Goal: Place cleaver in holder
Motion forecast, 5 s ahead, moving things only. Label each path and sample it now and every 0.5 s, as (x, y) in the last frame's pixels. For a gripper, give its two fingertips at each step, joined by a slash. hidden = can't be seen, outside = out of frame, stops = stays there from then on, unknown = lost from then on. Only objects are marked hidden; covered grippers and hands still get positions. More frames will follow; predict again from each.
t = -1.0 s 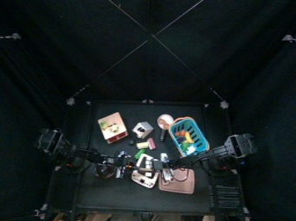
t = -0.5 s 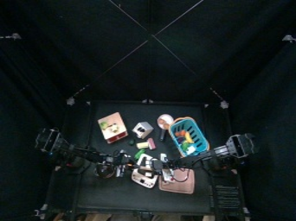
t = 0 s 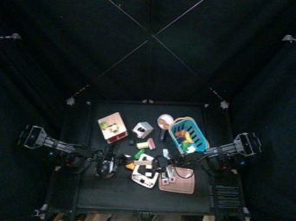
wooden toy cleaver: (140, 162) (132, 149) (128, 134) (123, 129) (123, 128) (125, 130) (127, 130) (128, 130) (129, 129) (130, 129) (132, 128)
robot's left gripper: (131, 159)/(130, 164) (123, 146)/(123, 150) (119, 133)/(120, 137) (115, 127)/(116, 131) (117, 126)/(119, 130) (120, 128)/(122, 131) (120, 128)/(122, 132) (121, 129)/(123, 133) (122, 129)/(123, 133) (124, 128)/(125, 132) (126, 127)/(128, 131)
robot's right gripper: (154, 171)/(152, 161) (149, 153)/(149, 143) (148, 133)/(150, 127) (145, 127)/(146, 126) stops

